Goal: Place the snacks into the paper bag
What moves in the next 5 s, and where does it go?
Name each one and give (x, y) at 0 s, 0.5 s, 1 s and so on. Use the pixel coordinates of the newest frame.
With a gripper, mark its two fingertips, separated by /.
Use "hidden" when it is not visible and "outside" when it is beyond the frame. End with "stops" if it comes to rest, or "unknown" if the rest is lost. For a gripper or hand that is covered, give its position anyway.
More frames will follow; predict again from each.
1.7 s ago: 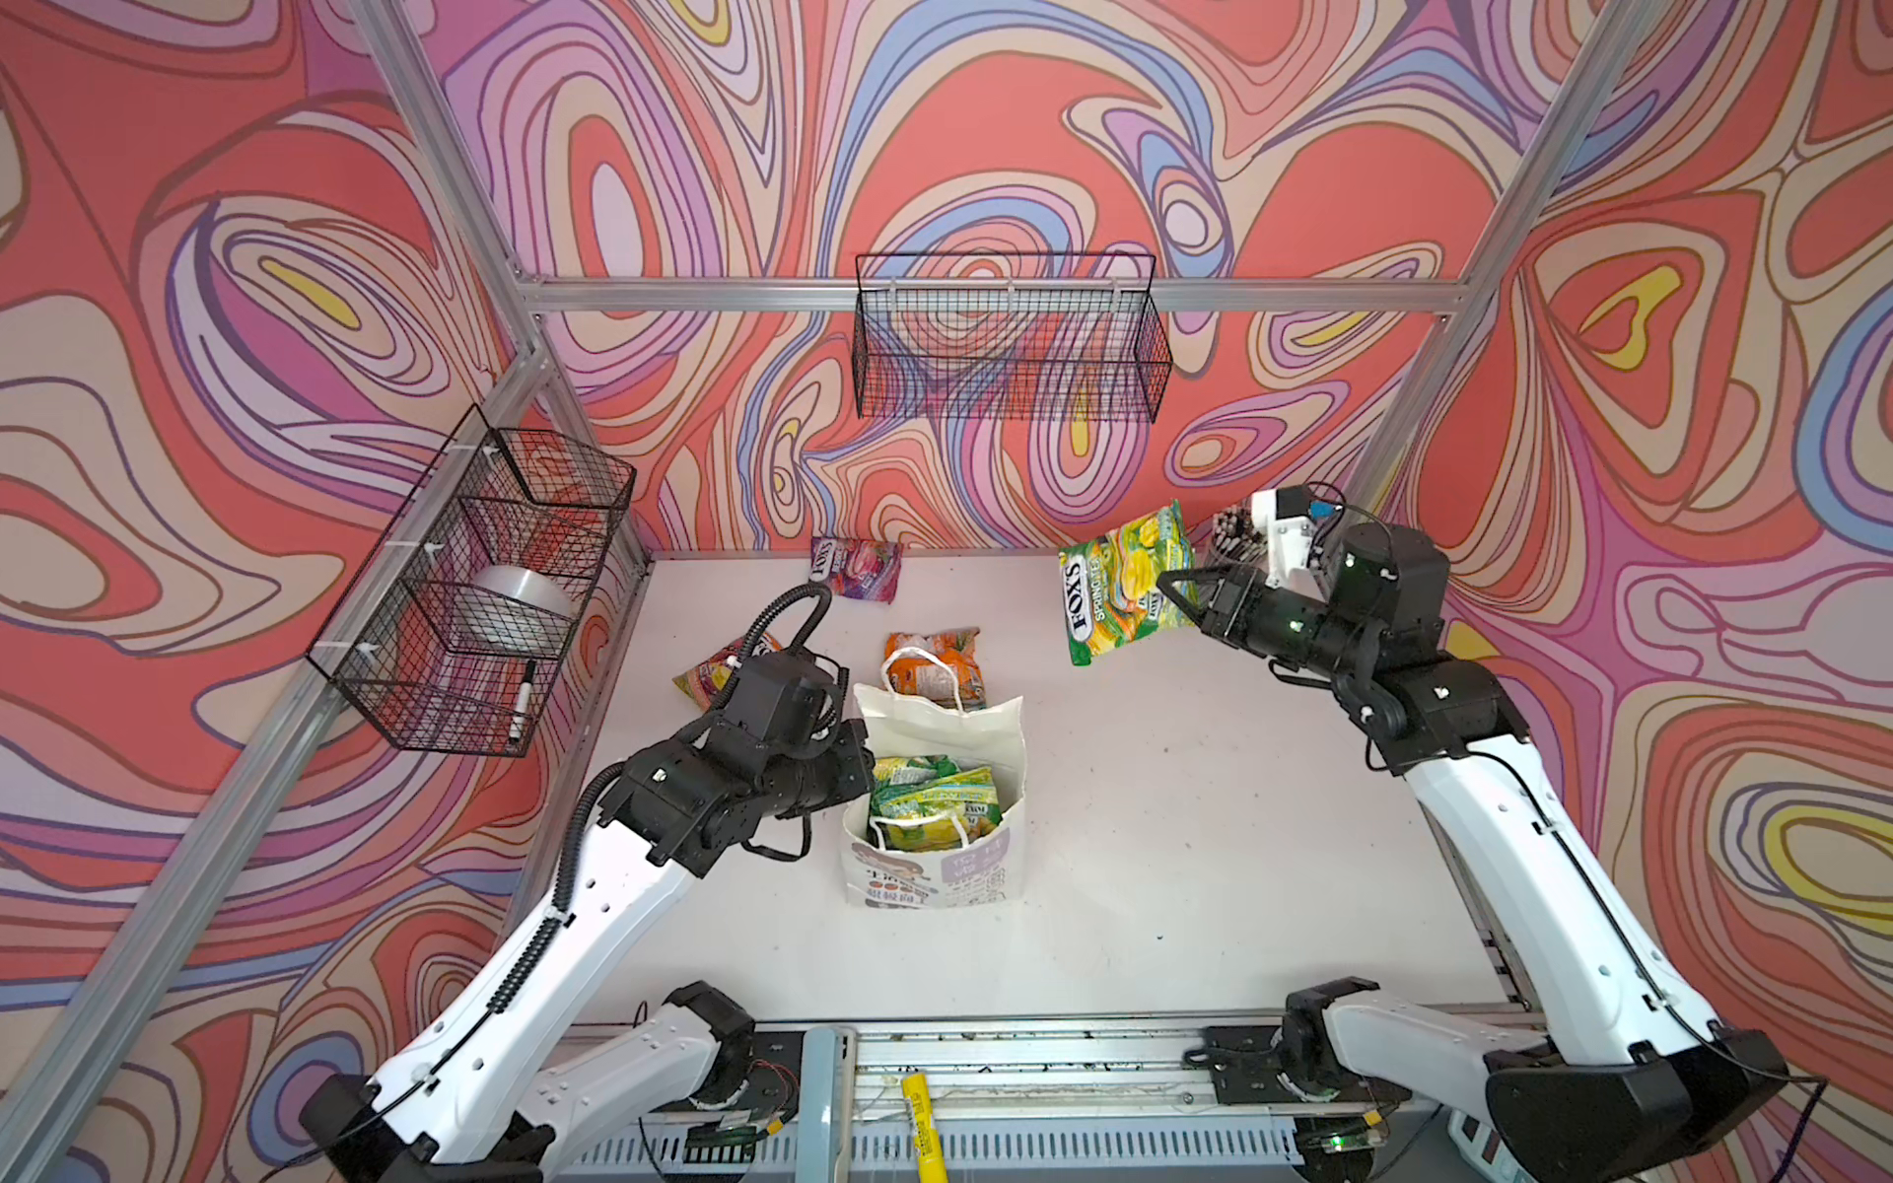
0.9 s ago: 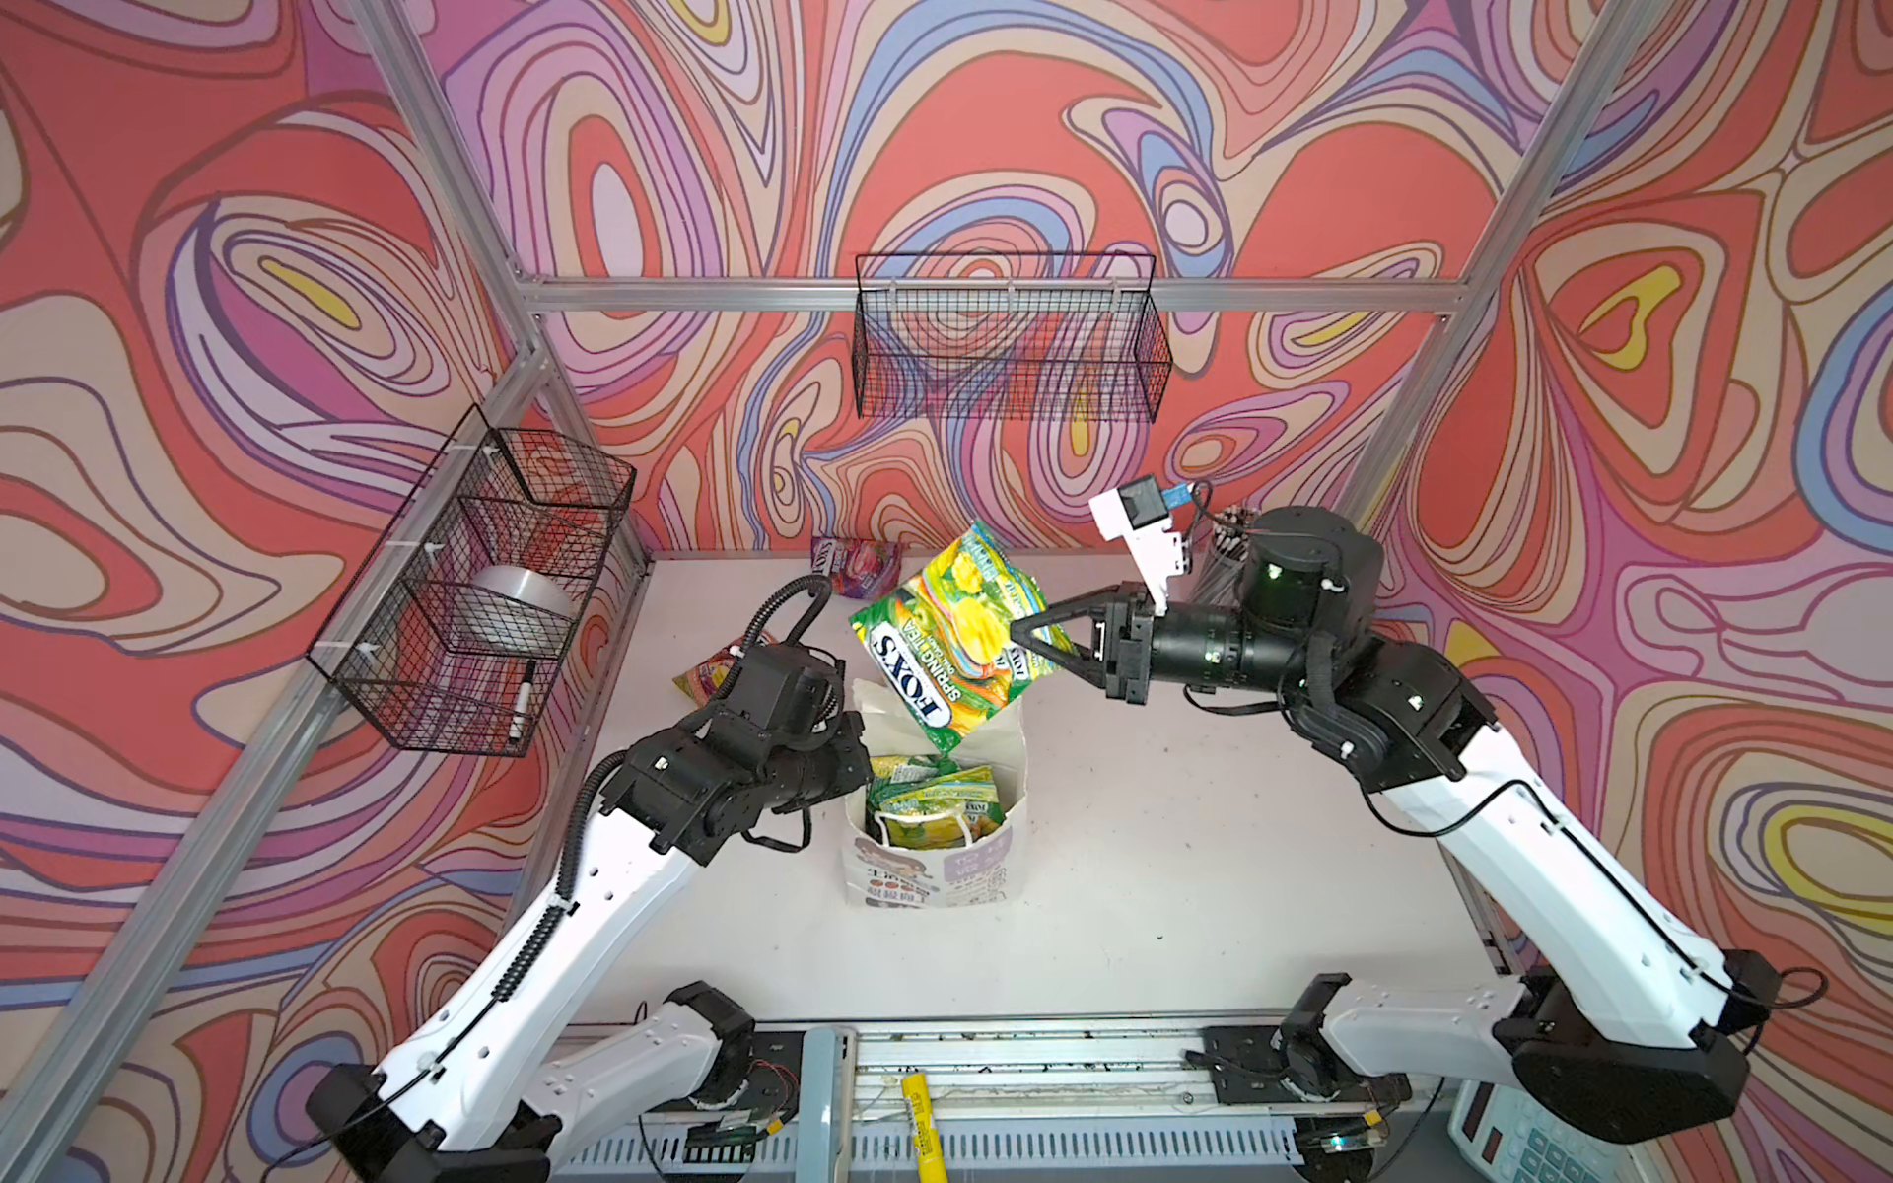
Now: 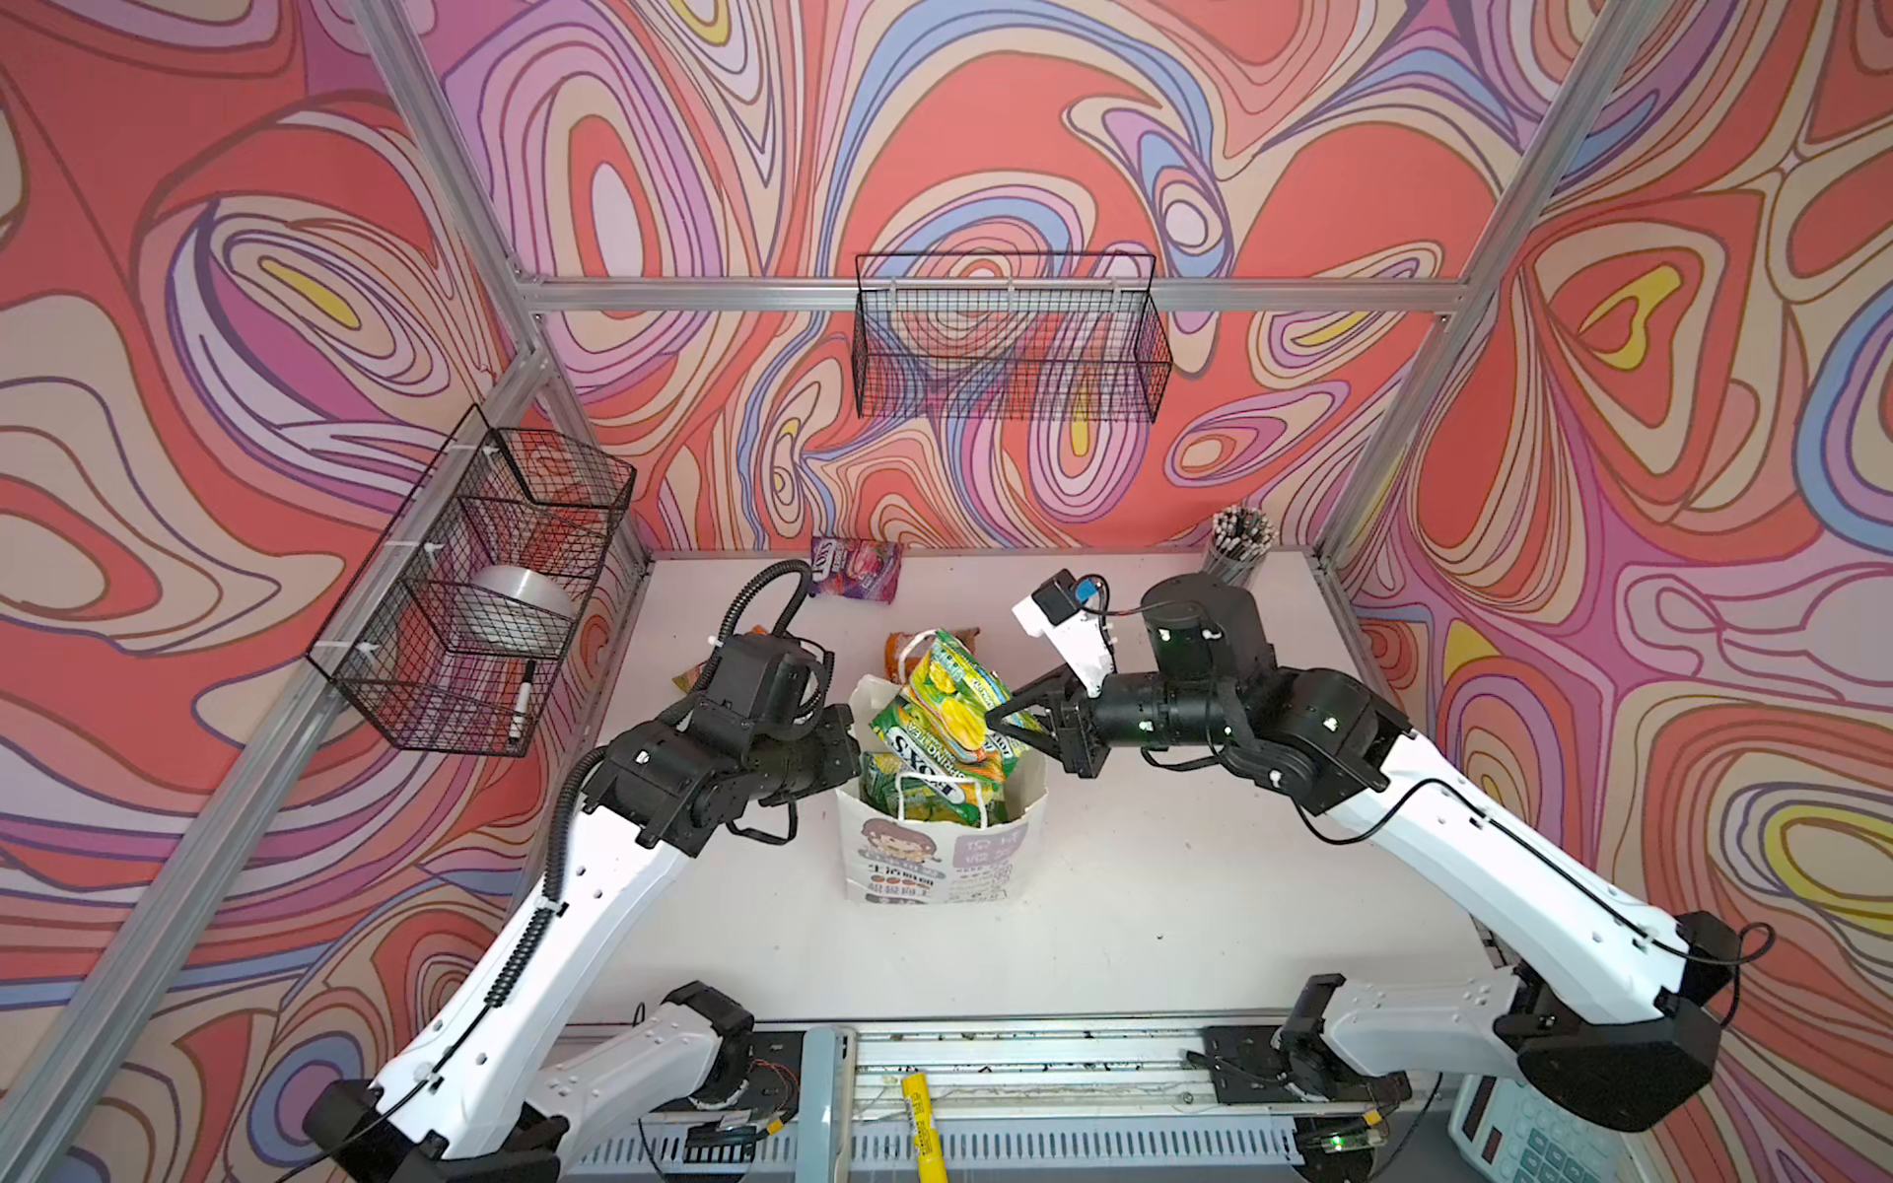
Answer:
white patterned paper bag: (938, 799) (938, 797) (938, 795) (938, 793) (1026, 757) (1090, 741) (1106, 748) (1108, 748) (1114, 718) (1114, 682) (1108, 702)
green and yellow candy packet: (946, 722) (944, 745) (941, 769) (938, 793) (1030, 759) (1089, 736) (1094, 731) (1097, 729) (1107, 702) (1112, 671) (1105, 687)
robot's left gripper: (855, 749)/(856, 748) (856, 746)/(857, 745) (854, 747)/(855, 747) (860, 741)/(861, 741) (983, 670)/(984, 669) (1061, 626)/(1073, 622) (944, 605)/(1009, 590) (1000, 692)/(1048, 682) (1114, 544)/(1115, 543) (1090, 572)/(1091, 572) (1086, 568)/(1087, 567)
robot's right gripper: (991, 717)/(993, 714) (955, 756)/(970, 738) (949, 701)/(1009, 652) (935, 657)/(935, 657) (1054, 601)/(1054, 601) (1158, 598)/(1158, 598) (1173, 611)/(1173, 611) (1170, 618)/(1170, 618) (1187, 573)/(1187, 573) stops

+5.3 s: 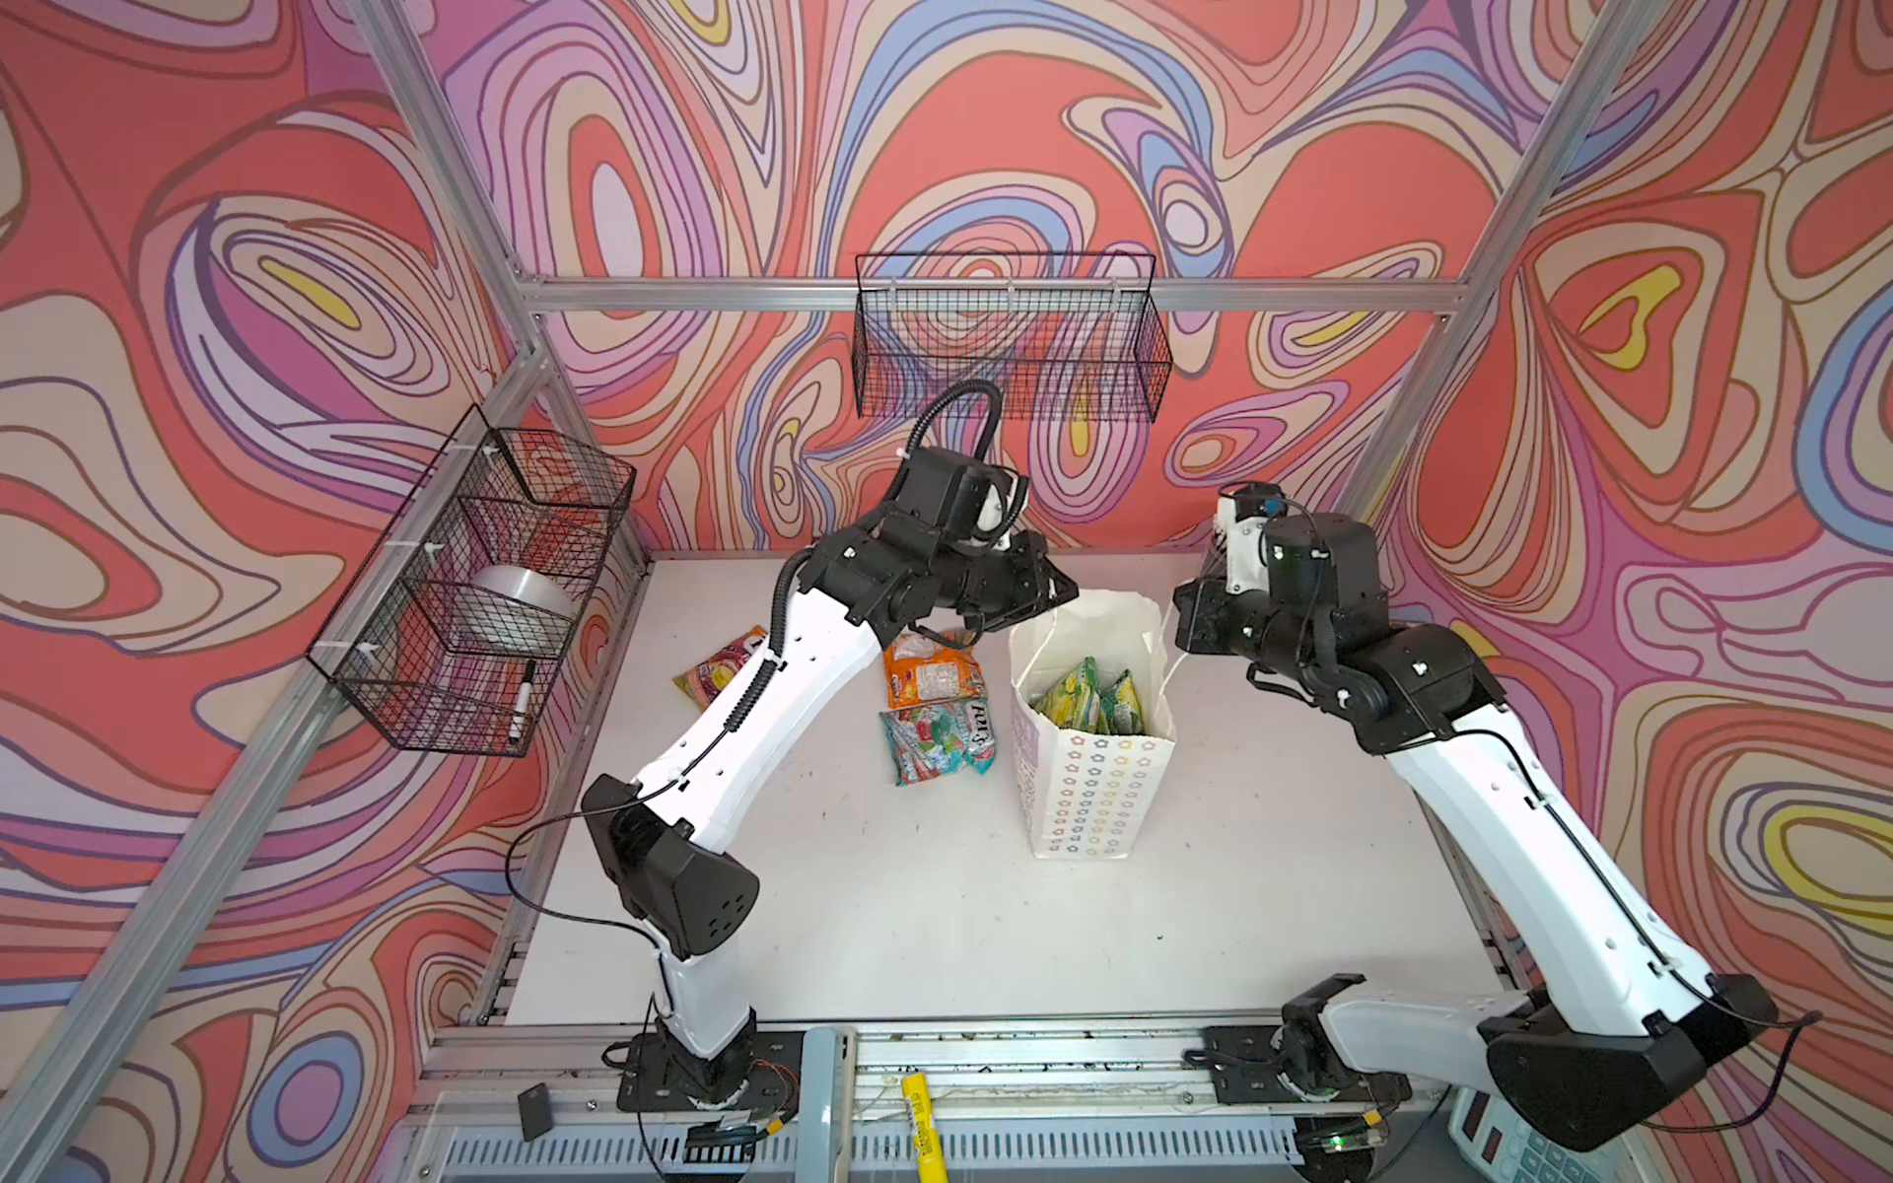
teal candy packet: (938, 739) (938, 739) (938, 739) (938, 739) (940, 739) (949, 736) (944, 716) (946, 667) (1006, 604) (1100, 657) hidden
robot's left gripper: (1070, 594)/(1076, 592) (963, 610)/(1032, 597) (881, 717)/(955, 711) (863, 790)/(931, 770) (888, 785)/(945, 761) (923, 760)/(950, 744) (922, 738)/(928, 733) (875, 710)/(881, 706) (991, 627)/(1000, 627) (1076, 629)/(1086, 631) (1103, 672)/(1112, 676)

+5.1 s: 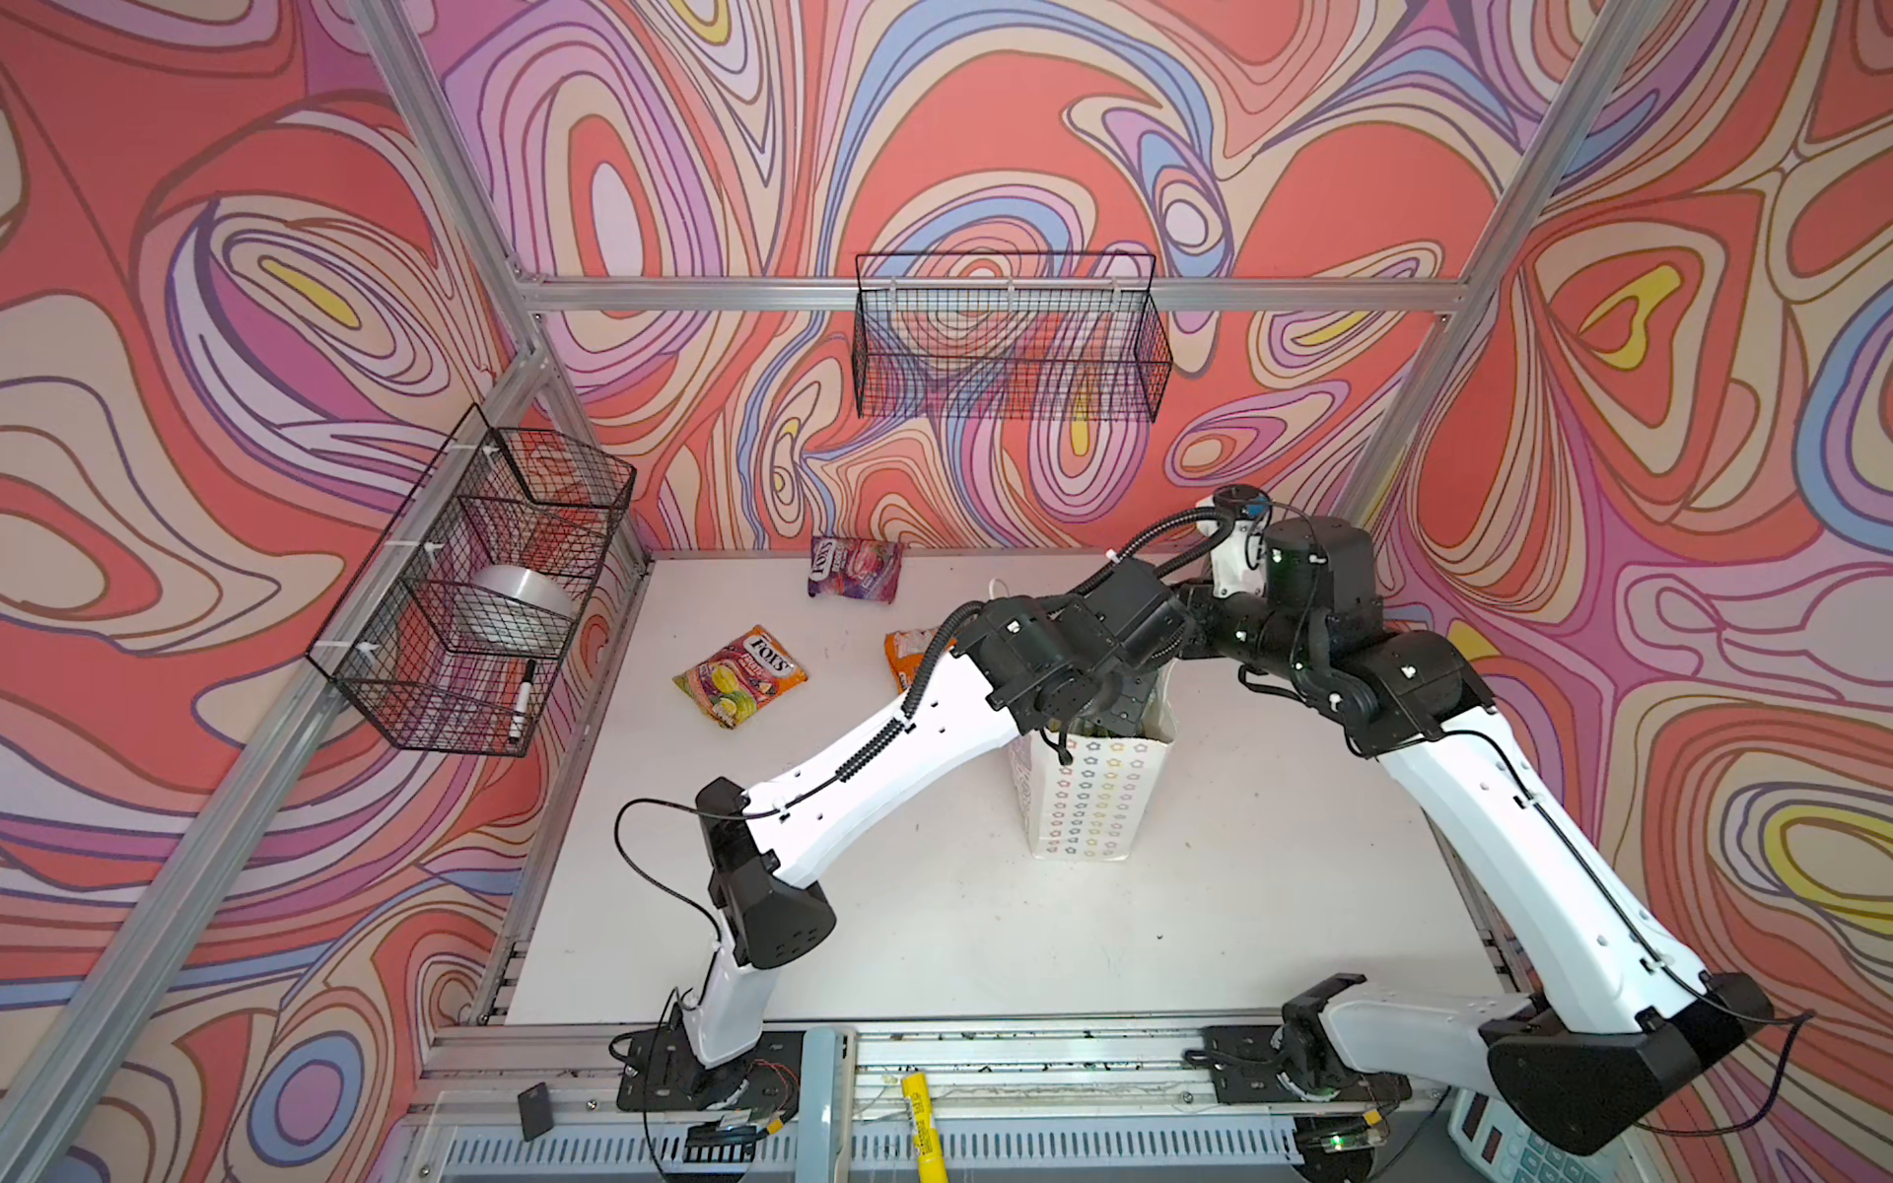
robot's left gripper: (1107, 683)/(1116, 687) (1101, 696)/(1117, 701) (1070, 674)/(1137, 691) (1054, 628)/(1135, 647) (887, 673)/(978, 685) (815, 688)/(896, 673) (862, 615)/(925, 608) (837, 598)/(890, 584) (818, 606)/(856, 572) (831, 588)/(850, 556) (851, 566)/(853, 562)

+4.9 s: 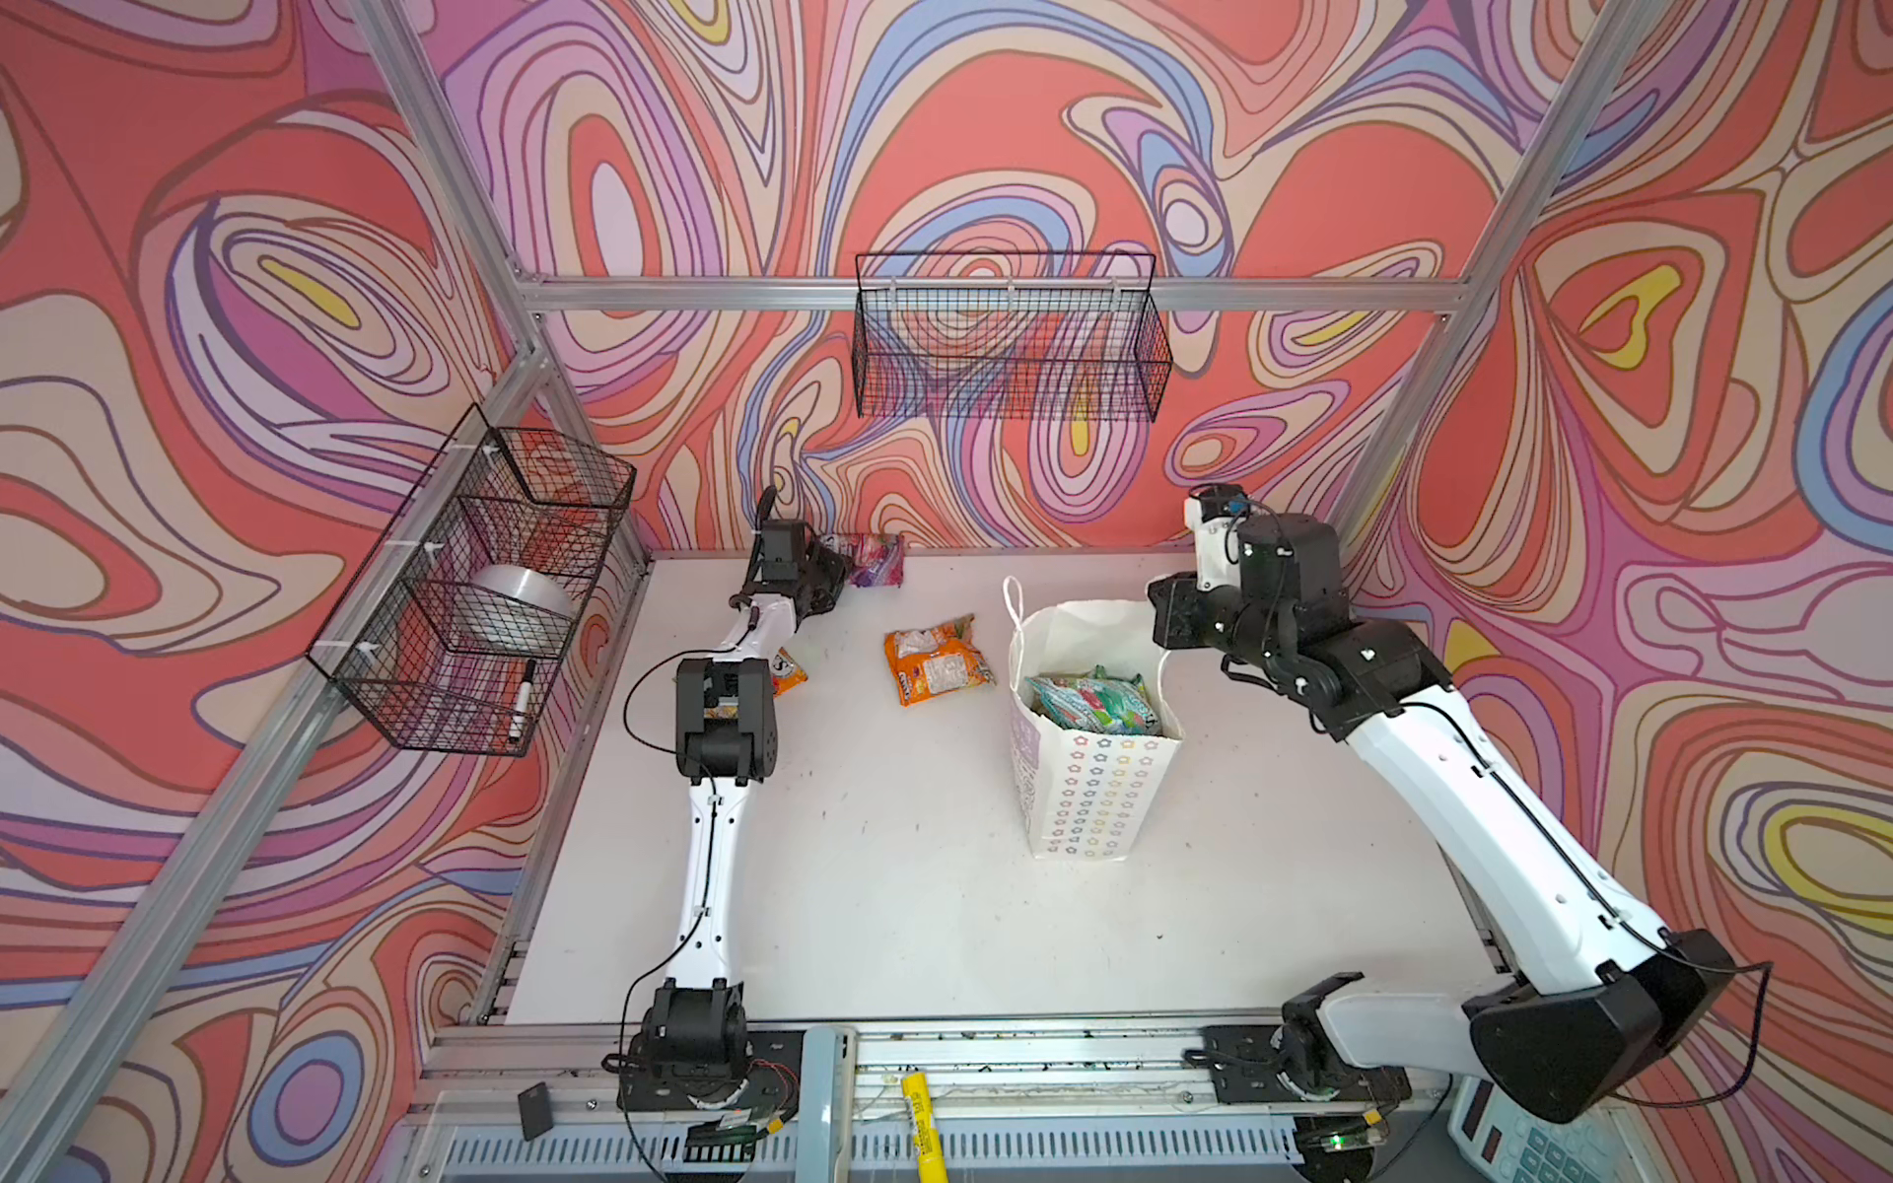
purple candy packet: (861, 562) (848, 559) (834, 562) (839, 593) (965, 620) (1104, 641) (1106, 680) (1111, 699) hidden hidden (1110, 709)
robot's left gripper: (847, 570)/(851, 560) (848, 570)/(849, 565) (822, 561)/(823, 556) (816, 595)/(820, 591) (960, 619)/(965, 619) (1099, 631)/(1107, 632) (1115, 626)/(1123, 627) (1139, 649)/(1146, 650) (1145, 700)/(1153, 701) (1129, 703)/(1144, 704) (1118, 663)/(1154, 666)

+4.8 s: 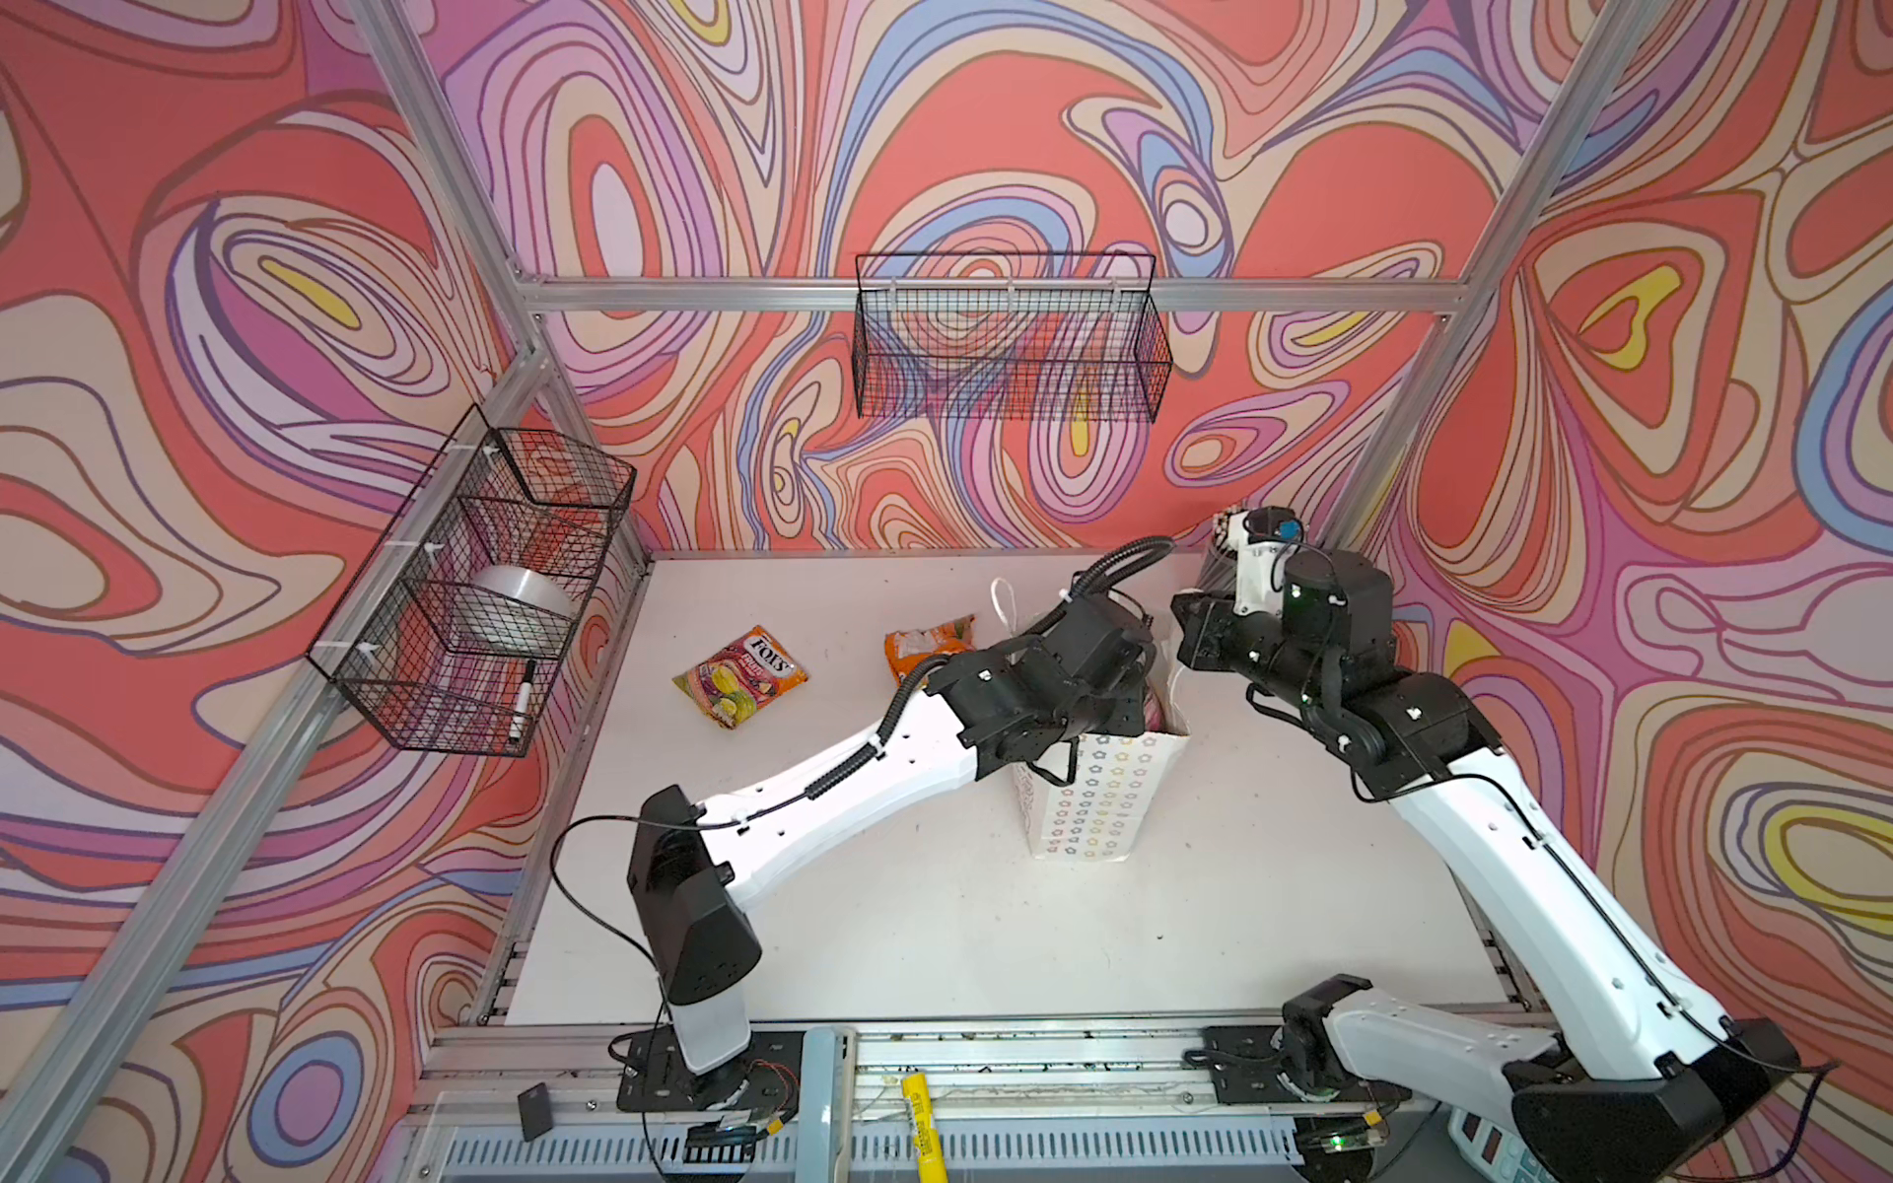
robot's left gripper: (1108, 688)/(1144, 690) (1140, 642)/(1170, 645) (1095, 675)/(1126, 679) (1097, 685)/(1131, 688) (1041, 601)/(1119, 614) (878, 671)/(965, 681) (842, 737)/(916, 712) (869, 731)/(936, 703) (896, 723)/(958, 700) (891, 680)/(950, 659) (908, 677)/(950, 661)

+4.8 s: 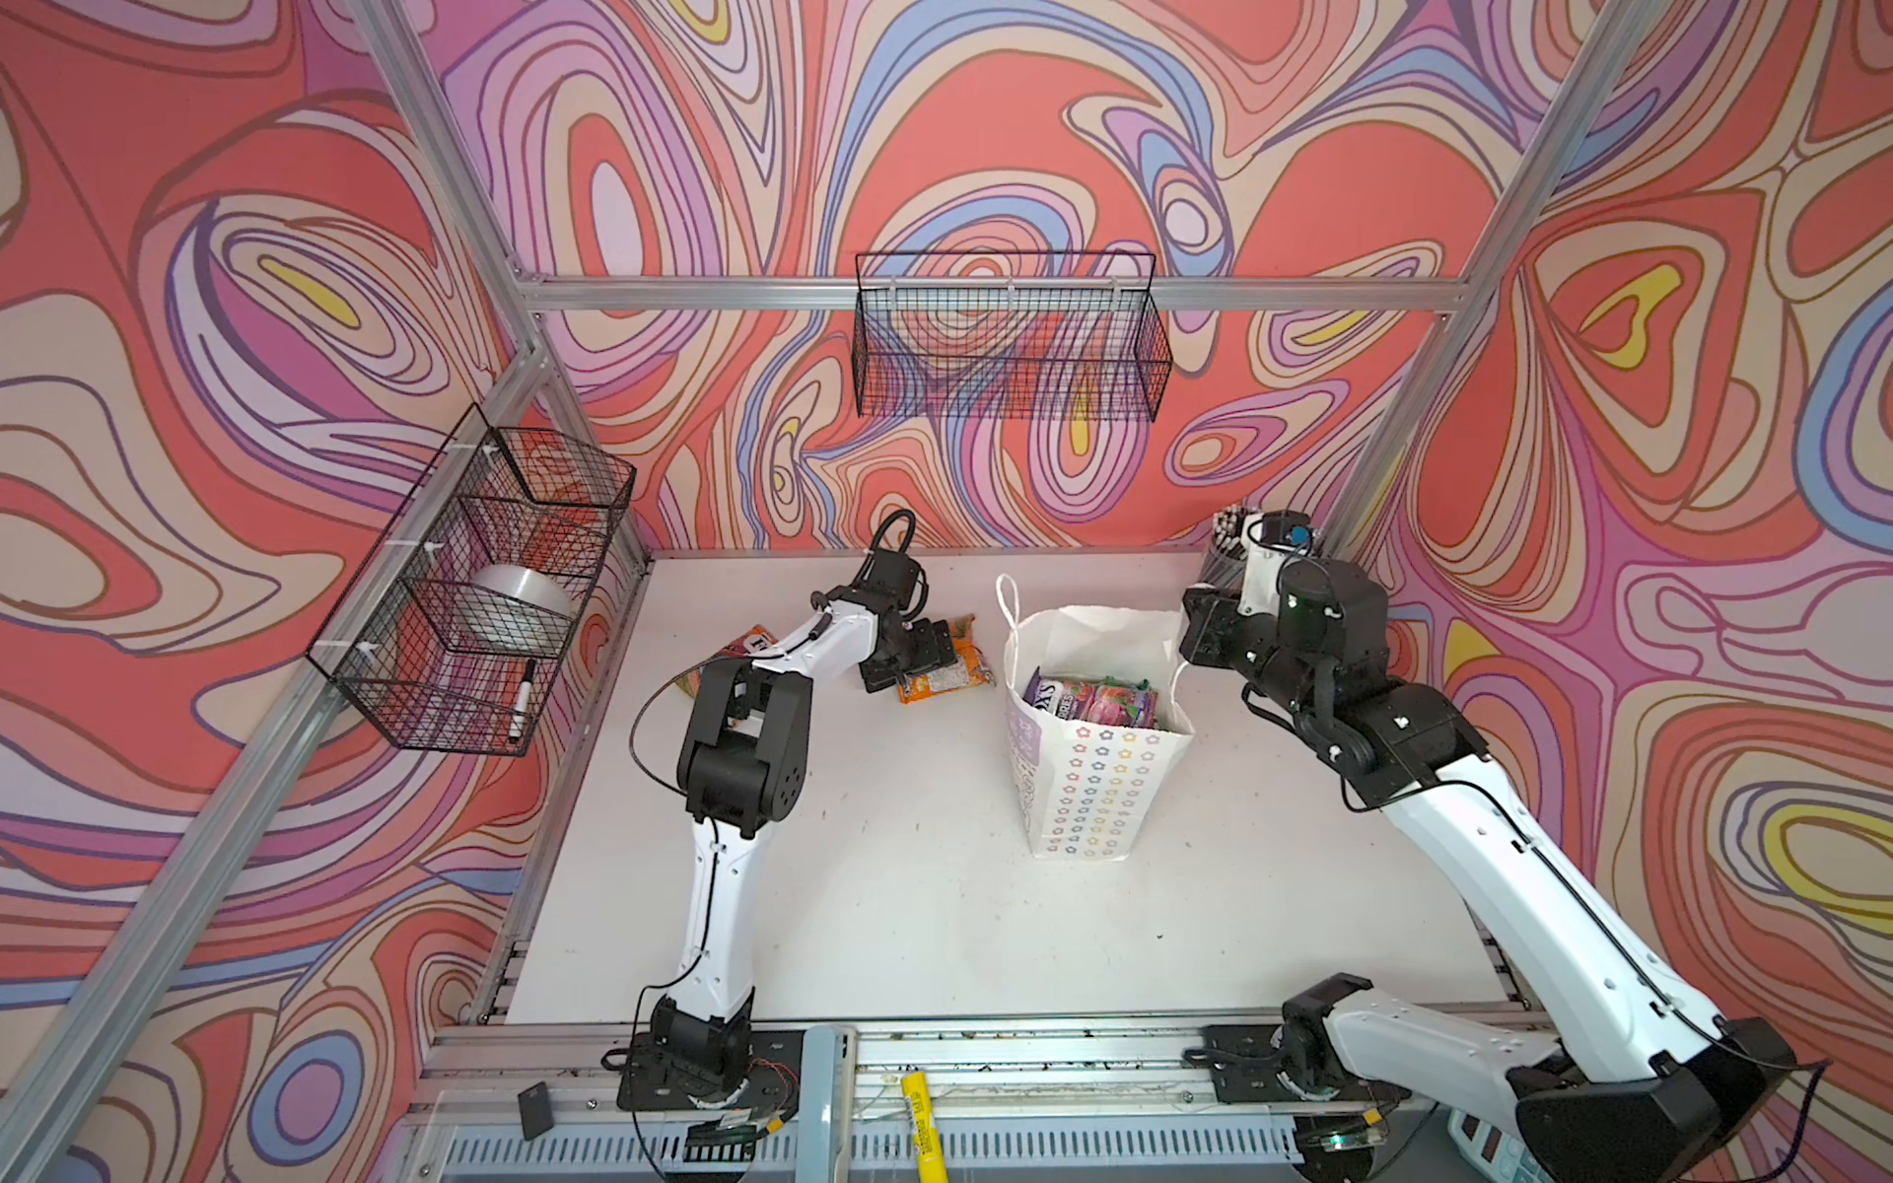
orange snack packet: (938, 660) (931, 663) (916, 662) (895, 647) (937, 627) (1091, 631) (1117, 655) (1135, 683) (1128, 704) (1139, 713) (1120, 705)
robot's left gripper: (898, 679)/(952, 660) (926, 673)/(941, 665) (898, 674)/(905, 669) (857, 672)/(864, 668) (890, 634)/(897, 632) (1066, 648)/(1076, 649) (1075, 663)/(1084, 665) (1096, 688)/(1105, 691) (1095, 698)/(1105, 702) (1097, 716)/(1112, 721) (1058, 682)/(1125, 697)
robot's right gripper: (1187, 595)/(1187, 595) (1196, 607)/(1196, 607) (1205, 612)/(1205, 612) (1197, 621)/(1197, 621) (1185, 613)/(1185, 613) (1190, 618)/(1190, 618) (1206, 631)/(1206, 631) (1216, 641)/(1216, 641) (1208, 627)/(1208, 627) (1192, 613)/(1192, 613) (1191, 605)/(1191, 605)

